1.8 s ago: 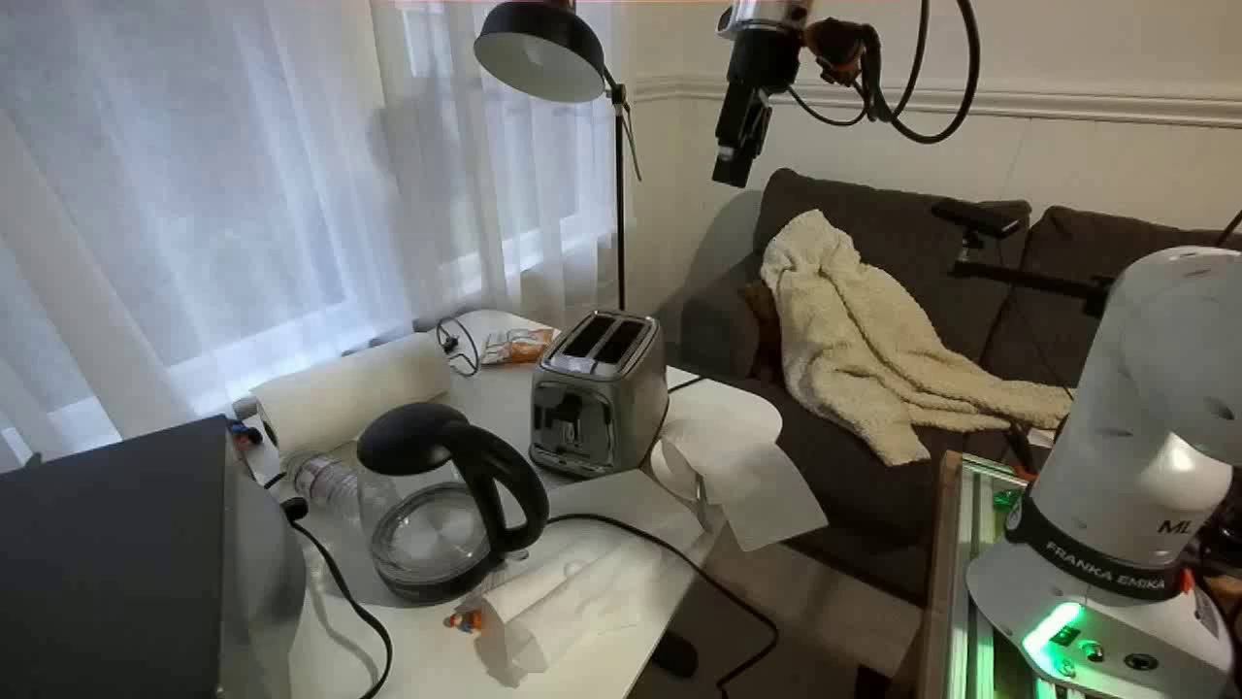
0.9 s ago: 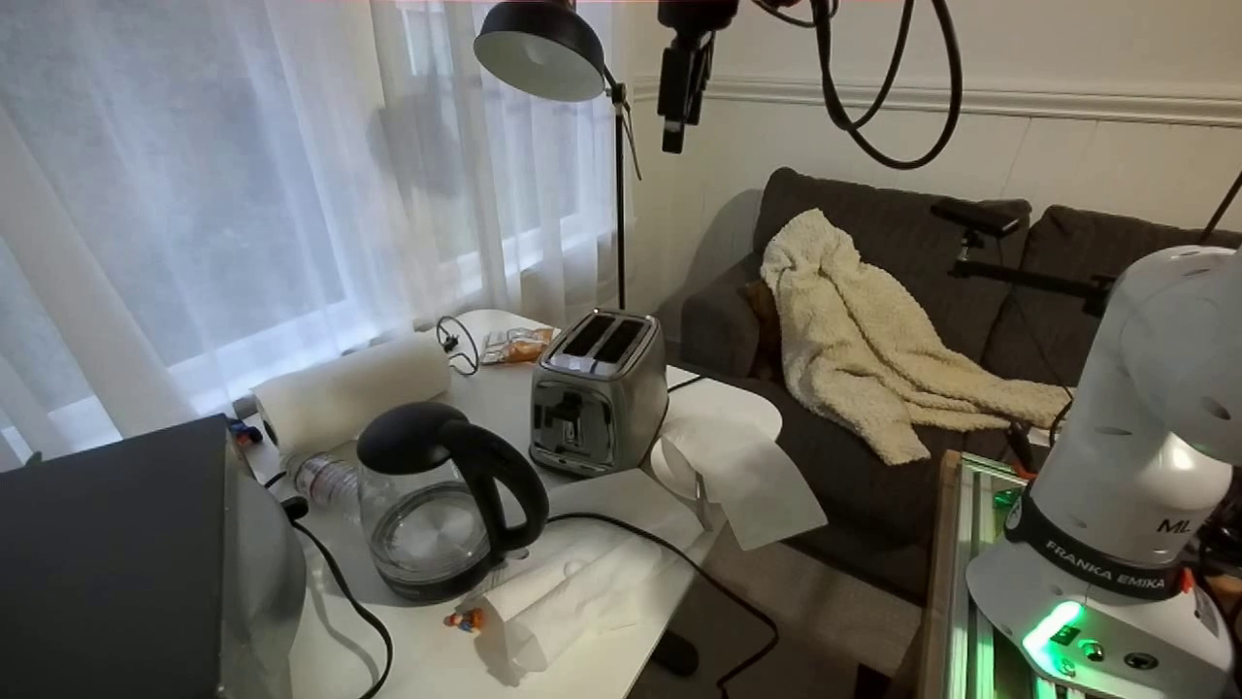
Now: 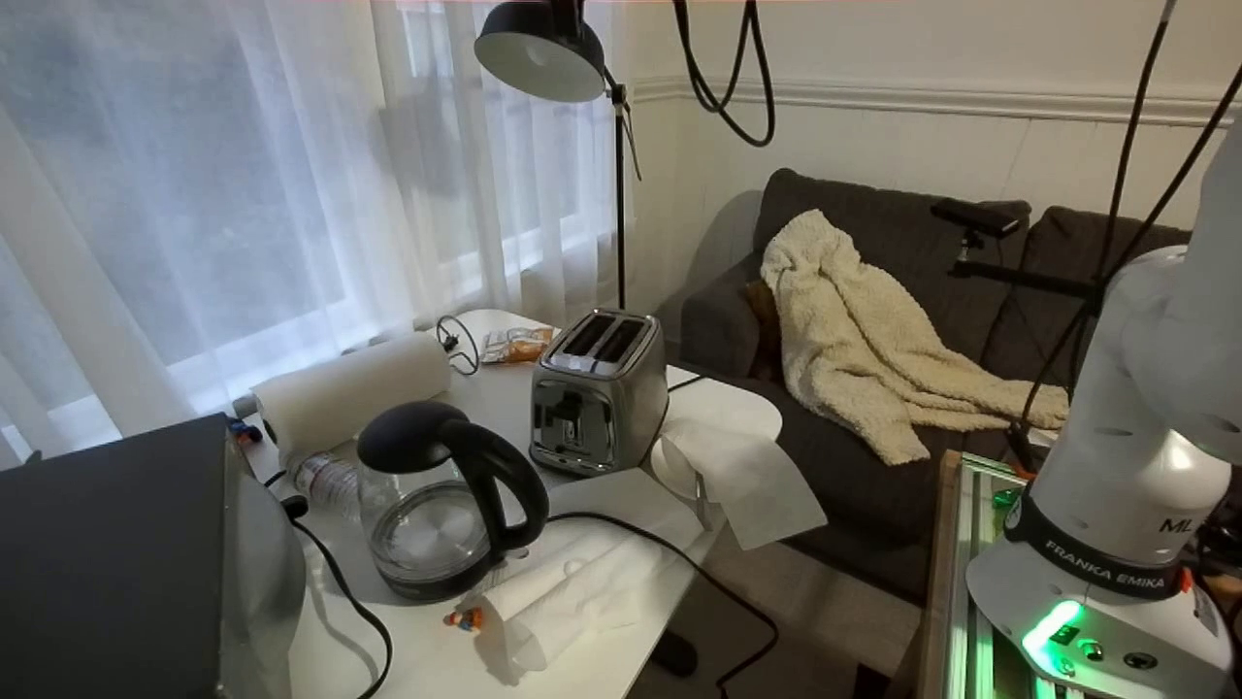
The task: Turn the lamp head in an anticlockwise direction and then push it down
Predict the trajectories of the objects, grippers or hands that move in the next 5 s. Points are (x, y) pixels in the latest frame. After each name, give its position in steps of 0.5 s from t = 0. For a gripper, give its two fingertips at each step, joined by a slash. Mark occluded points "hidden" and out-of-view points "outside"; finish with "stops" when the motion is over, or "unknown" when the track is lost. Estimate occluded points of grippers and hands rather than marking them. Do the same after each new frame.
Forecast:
black lamp head: (540, 49) (540, 49) (540, 49) (540, 49) (541, 49) (549, 50) (565, 51) (585, 52) (602, 52) (616, 51) (629, 50)
gripper: outside/(576, 37) outside/(548, 17) outside/(541, 22) outside/(496, 30) outside/(469, 15) (472, 17)/(472, 18) (491, 21)/(491, 22) (521, 27)/(521, 28) (548, 26)/(548, 26) (563, 23)/(562, 24) (573, 22)/(573, 23)

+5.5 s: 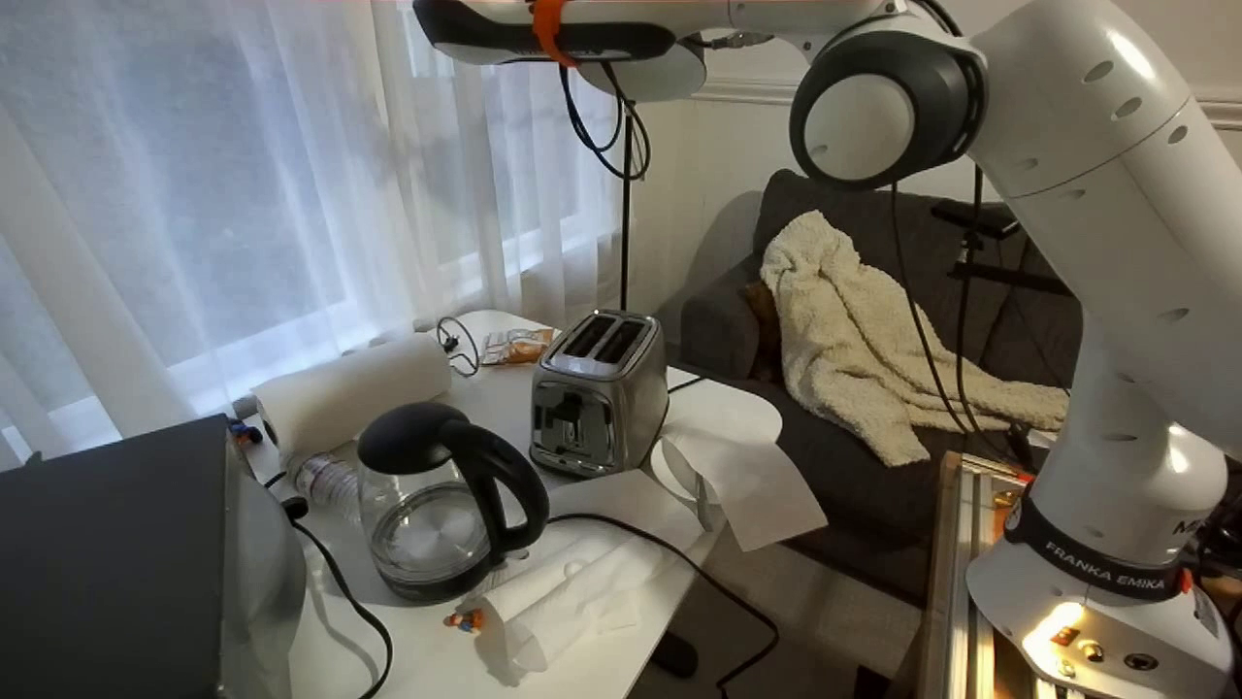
black lamp head: (640, 49) (674, 50) (708, 52) stops
gripper: (584, 22)/(584, 22) (616, 26)/(616, 26) (659, 34)/(659, 34) (664, 48)/(664, 49) (698, 30)/(697, 31) outside outside outside (766, 8)/outside (762, 10)/outside (772, 4)/outside

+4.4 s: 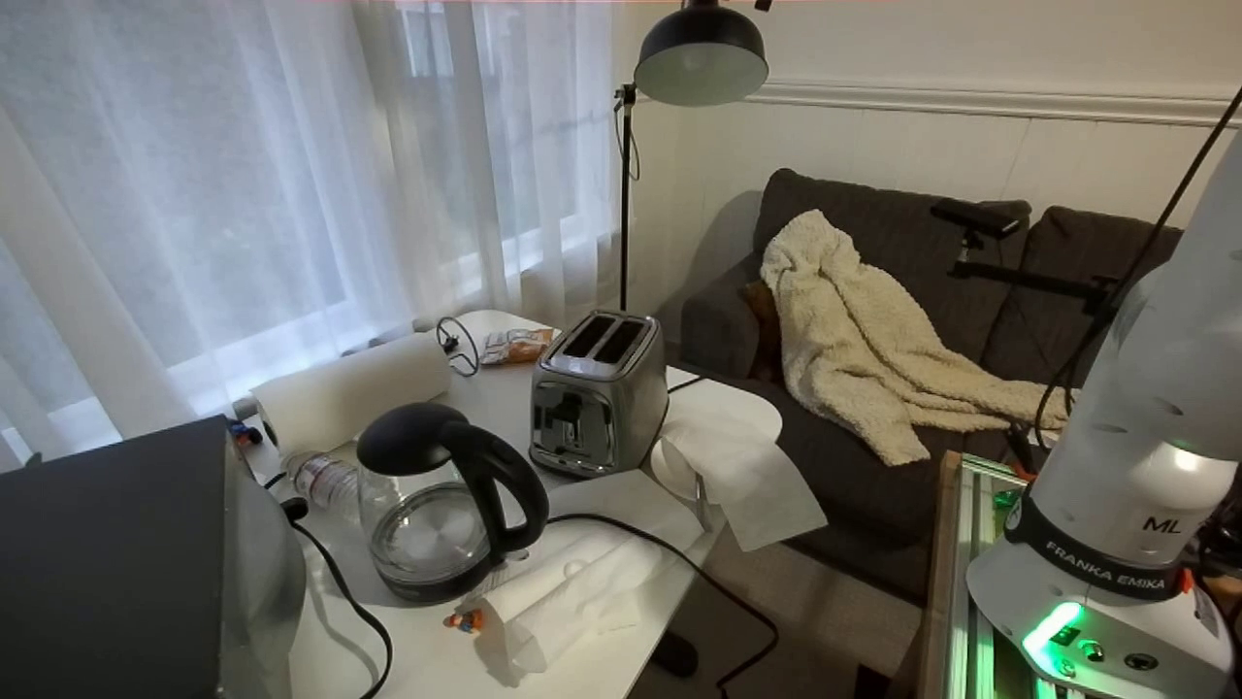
black lamp head: (702, 52) (702, 52) (701, 53) (699, 55) (696, 57) (696, 63) (699, 74) (702, 84) (701, 85) (701, 88) (704, 70)
gripper: (763, 9)/outside (769, 5)/outside (781, 10)/outside (747, 26)/(746, 26) (719, 38)/(718, 38) (713, 59)/(712, 59) (718, 74)/(718, 73) (720, 83)/(720, 83) (720, 99)/(720, 99) (720, 103)/(719, 103) (735, 81)/(735, 81)

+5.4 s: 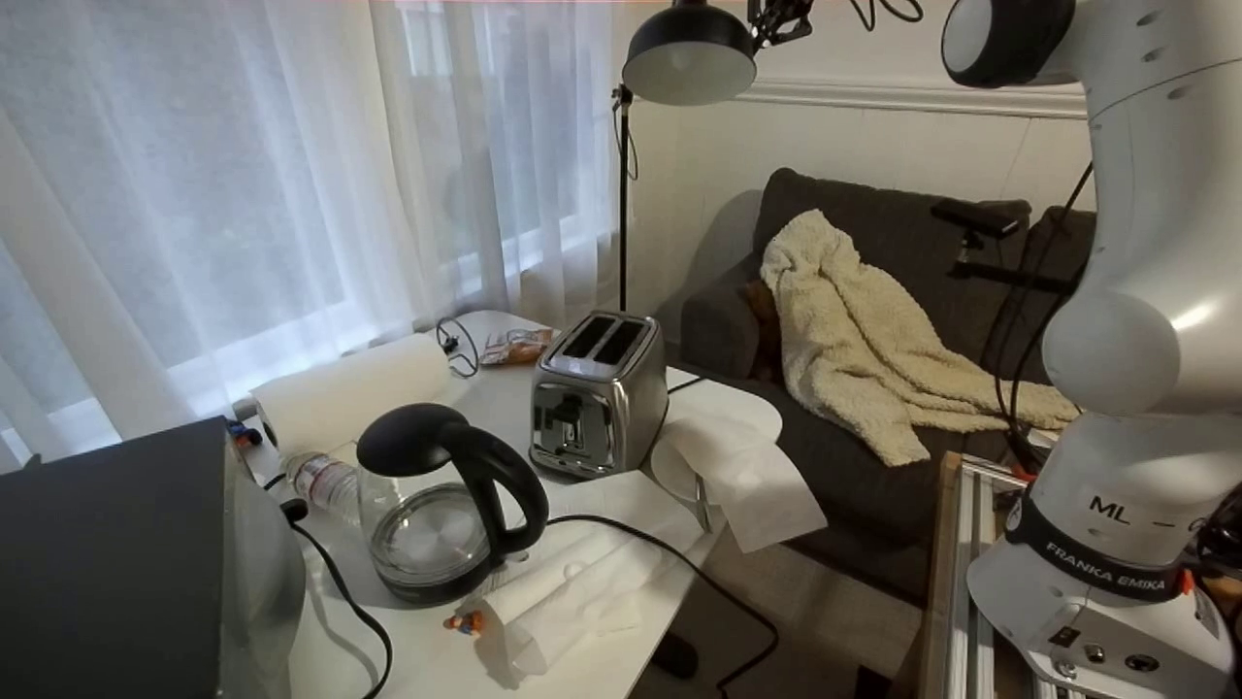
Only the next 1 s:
gripper: (748, 61)/(748, 61) (764, 42)/(763, 42) (817, 34)/(799, 22)

